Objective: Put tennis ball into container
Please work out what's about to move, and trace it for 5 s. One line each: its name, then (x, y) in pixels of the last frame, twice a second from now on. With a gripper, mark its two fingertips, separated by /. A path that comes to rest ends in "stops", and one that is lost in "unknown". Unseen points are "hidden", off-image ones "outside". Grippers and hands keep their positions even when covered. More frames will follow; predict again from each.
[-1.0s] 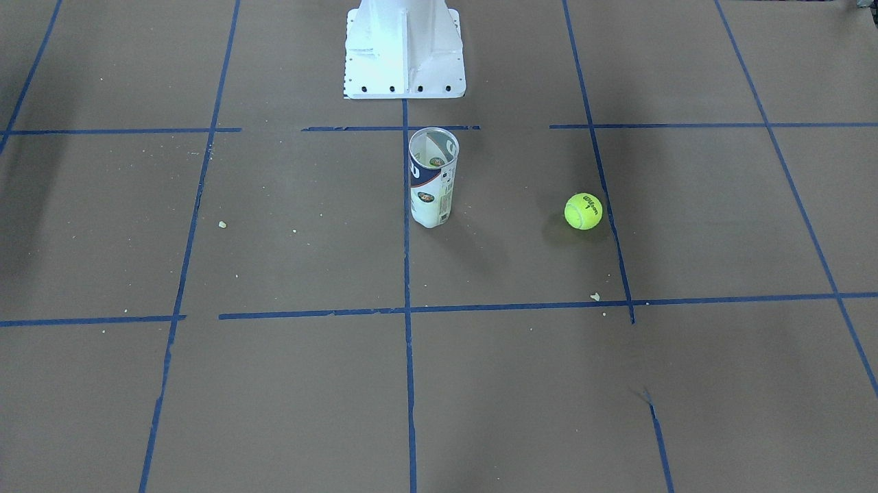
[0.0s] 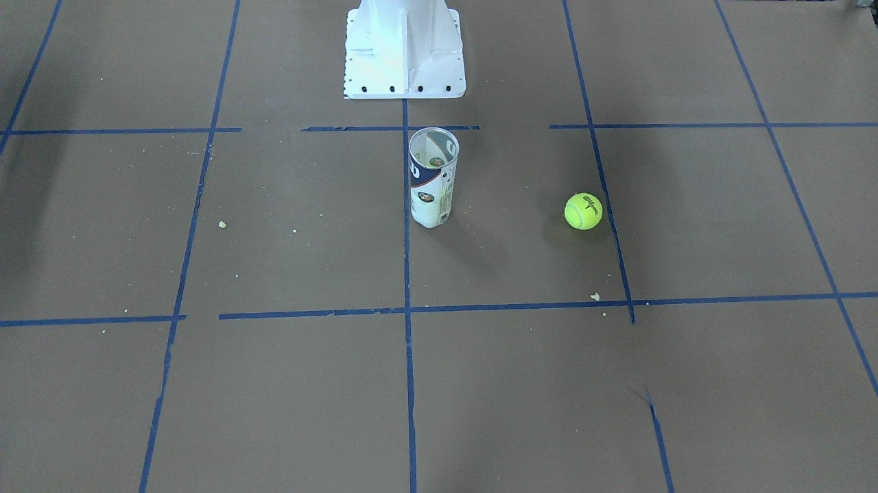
yellow tennis ball: (583, 211) (583, 211) (583, 211) (583, 211) (583, 211) (583, 211) (583, 211) (582, 212) (581, 206) (578, 182) (563, 159)
robot's left gripper: outside outside outside/(839, 208) (733, 225)/(685, 228) (649, 223)/(605, 228) (619, 218)/(576, 223) (605, 215)/(563, 220) (599, 212)/(557, 216) (591, 210)/(562, 214) (591, 187)/(559, 191) (575, 161)/(539, 166)

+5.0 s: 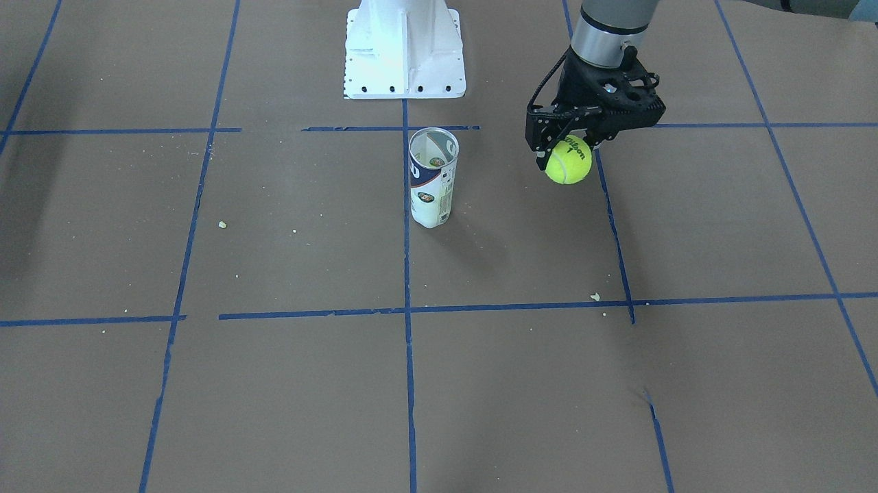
yellow tennis ball: (568, 160) (492, 144) (461, 137) (436, 132) (434, 154) stops
robot's left gripper: (578, 163)/(542, 168) (510, 145)/(474, 152) (453, 134)/(416, 142) (448, 131)/(410, 139) (461, 123)/(408, 132) (539, 141)/(481, 142) (714, 202)/(650, 196) outside/(849, 209) outside outside outside

